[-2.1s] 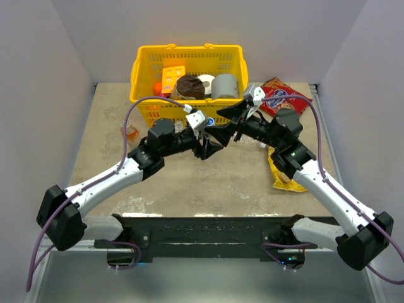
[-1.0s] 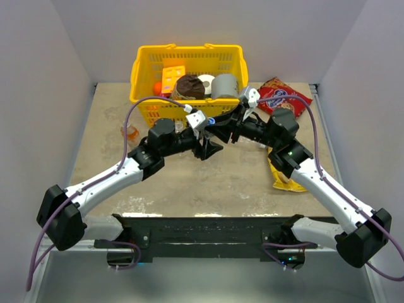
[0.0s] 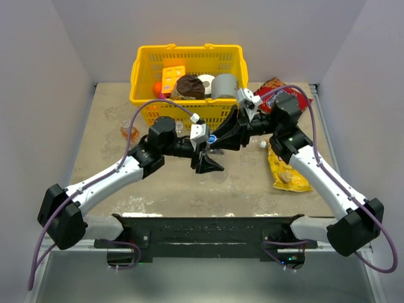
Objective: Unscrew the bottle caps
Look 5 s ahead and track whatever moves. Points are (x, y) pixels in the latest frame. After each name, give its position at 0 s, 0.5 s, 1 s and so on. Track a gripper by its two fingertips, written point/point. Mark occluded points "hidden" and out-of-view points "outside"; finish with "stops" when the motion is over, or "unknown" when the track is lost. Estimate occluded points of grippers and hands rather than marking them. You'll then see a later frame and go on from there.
clear plastic bottle: (217, 162) (218, 165) (213, 158) (209, 151) (209, 151) (209, 150) (213, 155) (218, 162) (216, 162) (210, 151) (210, 148)
blue and white bottle cap: (212, 138) (213, 143) (211, 136) (210, 129) (210, 129) (211, 128) (212, 132) (214, 139) (215, 140) (212, 129) (212, 126)
robot's left gripper: (224, 154)/(224, 168) (226, 156)/(225, 171) (222, 140)/(226, 155) (221, 138)/(226, 152) (221, 138)/(226, 152) (221, 138)/(226, 153) (222, 143)/(226, 157) (228, 161)/(225, 175) (229, 157)/(227, 172) (222, 137)/(226, 152) (220, 135)/(226, 149)
robot's right gripper: (209, 146)/(208, 138) (211, 150)/(208, 142) (211, 147)/(209, 129) (210, 139)/(212, 123) (206, 136)/(209, 122) (204, 136)/(207, 122) (205, 136)/(206, 129) (212, 151)/(209, 144) (216, 150)/(213, 136) (218, 136)/(224, 117) (210, 133)/(215, 120)

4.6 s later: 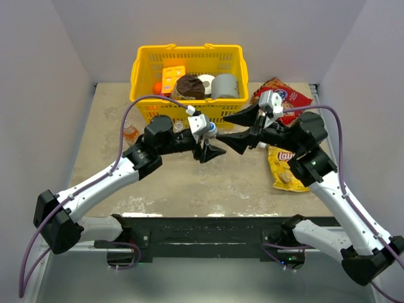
clear plastic bottle: (210, 149) (210, 148) (211, 149) (214, 157) (218, 165) (218, 166) (215, 157) (212, 151) (212, 151) (212, 151) (216, 158)
blue and white bottle cap: (211, 127) (212, 126) (213, 126) (213, 133) (214, 141) (215, 142) (216, 136) (215, 130) (215, 129) (215, 129) (215, 135)
robot's left gripper: (221, 136)/(226, 151) (220, 136)/(226, 150) (220, 138)/(226, 152) (221, 140)/(226, 154) (226, 152)/(225, 168) (229, 160)/(225, 176) (225, 146)/(227, 161) (222, 140)/(226, 154) (222, 141)/(226, 155) (222, 141)/(226, 155) (225, 149)/(226, 163)
robot's right gripper: (217, 135)/(223, 118) (209, 134)/(214, 121) (204, 132)/(209, 121) (203, 134)/(206, 126) (208, 146)/(207, 137) (212, 153)/(209, 145) (215, 149)/(216, 129) (211, 137)/(215, 123) (208, 136)/(212, 123) (208, 133)/(212, 122) (209, 138)/(209, 131)

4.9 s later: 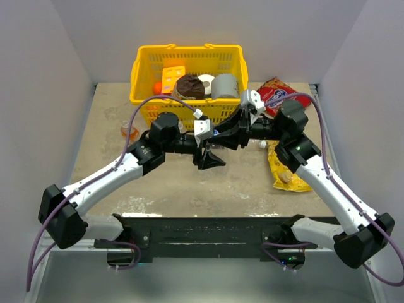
clear plastic bottle: (216, 157) (221, 172) (222, 171) (219, 163) (216, 155) (213, 146) (213, 146) (215, 149) (218, 155) (221, 168) (223, 164)
blue and white bottle cap: (215, 133) (216, 146) (218, 145) (218, 138) (218, 130) (217, 123) (217, 122) (217, 125) (216, 131) (217, 143) (219, 140)
robot's left gripper: (225, 149)/(226, 163) (231, 166)/(225, 180) (233, 164)/(226, 179) (231, 156)/(229, 171) (225, 138)/(229, 152) (223, 137)/(228, 150) (222, 137)/(227, 151) (222, 138)/(227, 151) (226, 149)/(226, 164) (233, 164)/(226, 179) (233, 156)/(230, 171)
robot's right gripper: (209, 138)/(209, 131) (215, 152)/(211, 145) (217, 151)/(213, 143) (219, 151)/(215, 128) (224, 130)/(233, 114) (216, 127)/(225, 113) (211, 128)/(219, 115) (212, 125)/(215, 120) (210, 137)/(211, 130) (217, 152)/(214, 144) (218, 151)/(213, 131)

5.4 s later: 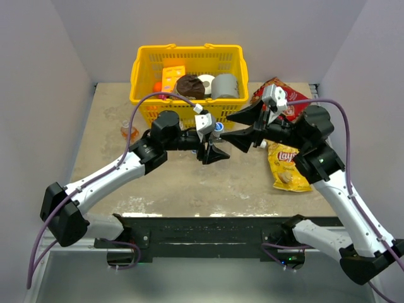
clear plastic bottle: (218, 149) (214, 147) (213, 147) (215, 151) (218, 163) (219, 169) (219, 168) (221, 172) (223, 176) (225, 168) (223, 163)
blue and white bottle cap: (218, 127) (218, 125) (217, 124) (216, 127) (215, 137) (215, 143) (215, 142) (217, 147) (219, 150) (223, 145) (223, 139)
robot's left gripper: (227, 141)/(230, 155) (225, 139)/(229, 153) (224, 139)/(228, 153) (222, 141)/(226, 155) (228, 161)/(224, 175) (229, 162)/(225, 177) (229, 162)/(225, 177) (231, 167)/(224, 182) (234, 172)/(225, 186) (233, 158)/(231, 173) (231, 151)/(231, 166)
robot's right gripper: (220, 134)/(226, 117) (215, 129)/(221, 117) (211, 127)/(215, 119) (208, 129)/(211, 123) (211, 146)/(209, 139) (212, 152)/(210, 142) (211, 150)/(210, 142) (215, 155)/(212, 147) (217, 158)/(213, 151) (220, 155)/(215, 136) (217, 141)/(220, 123)

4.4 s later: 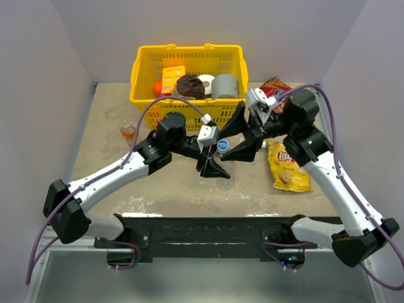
clear plastic bottle: (225, 169) (224, 164) (222, 159) (222, 154) (207, 156) (189, 159) (176, 162) (176, 167) stops
blue and white bottle cap: (223, 145) (223, 140) (222, 134) (223, 129) (218, 141) (213, 155) (204, 170) (195, 177) hidden hidden hidden
robot's left gripper: (234, 160)/(231, 176) (231, 151)/(231, 166) (230, 149)/(231, 164) (229, 148)/(231, 162) (224, 139)/(228, 153) (194, 137)/(203, 148) (172, 153)/(184, 159) (170, 158)/(182, 163) (171, 160)/(183, 165) (173, 160)/(185, 165) (173, 158)/(186, 163)
robot's right gripper: (221, 157)/(214, 138) (217, 141)/(220, 123) (220, 135)/(222, 125) (220, 132)/(222, 125) (228, 123)/(232, 116) (230, 130)/(234, 125) (201, 174)/(205, 169) (191, 177)/(195, 173) (192, 178)/(196, 174) stops

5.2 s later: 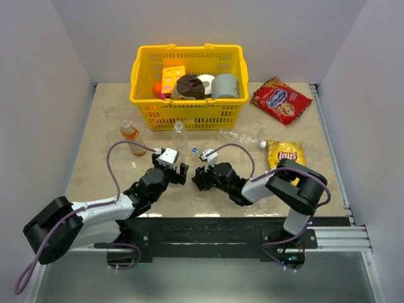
clear bottle with white cap: (241, 138) (241, 138) (241, 138) (241, 138) (241, 138) (241, 138) (241, 138) (241, 138) (241, 138) (243, 134) (244, 130)
robot's left gripper: (170, 158)/(188, 165) (168, 159)/(188, 167) (166, 157)/(186, 165) (165, 152)/(186, 161) (169, 147)/(190, 157) (173, 136)/(194, 147) (189, 112)/(208, 127) (190, 117)/(208, 133) (190, 116)/(209, 133) (194, 118)/(211, 136) (206, 129)/(219, 148)
robot's right gripper: (192, 178)/(199, 173) (191, 179)/(201, 171) (191, 174)/(207, 163) (200, 164)/(218, 153) (209, 159)/(228, 149) (230, 135)/(251, 136) (241, 135)/(250, 152) (249, 133)/(251, 153) (249, 131)/(251, 151) (249, 129)/(253, 143) (255, 114)/(267, 122)

